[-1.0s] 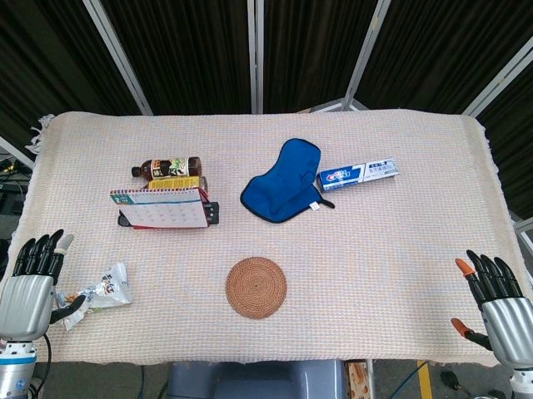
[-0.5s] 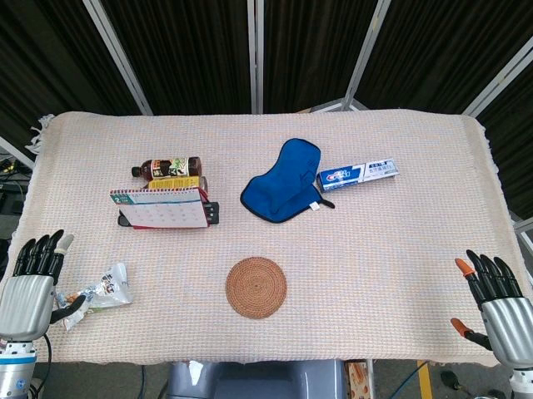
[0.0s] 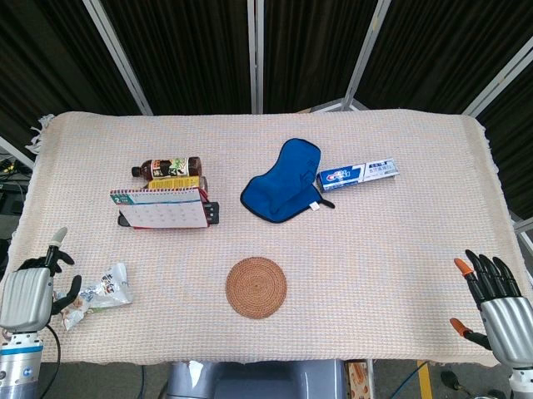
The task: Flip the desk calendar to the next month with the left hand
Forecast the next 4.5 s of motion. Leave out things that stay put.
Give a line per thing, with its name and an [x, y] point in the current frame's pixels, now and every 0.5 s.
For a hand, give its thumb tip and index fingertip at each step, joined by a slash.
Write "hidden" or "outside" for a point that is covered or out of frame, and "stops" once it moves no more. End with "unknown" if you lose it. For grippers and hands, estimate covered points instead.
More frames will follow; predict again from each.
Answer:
desk calendar: [162, 208] [162, 208] [162, 208] [162, 207] [165, 207] [171, 201] [173, 188] [172, 192] [168, 190] [168, 195]
left robot hand: [78, 277]/[65, 229] [105, 266]/[107, 234] [118, 254]/[119, 225] [126, 247]/[125, 221] [140, 241]/[135, 216] [147, 231]/[143, 200] [142, 214]/[139, 173] [144, 227]/[142, 166] [131, 219]/[127, 154] [118, 212]/[110, 150]

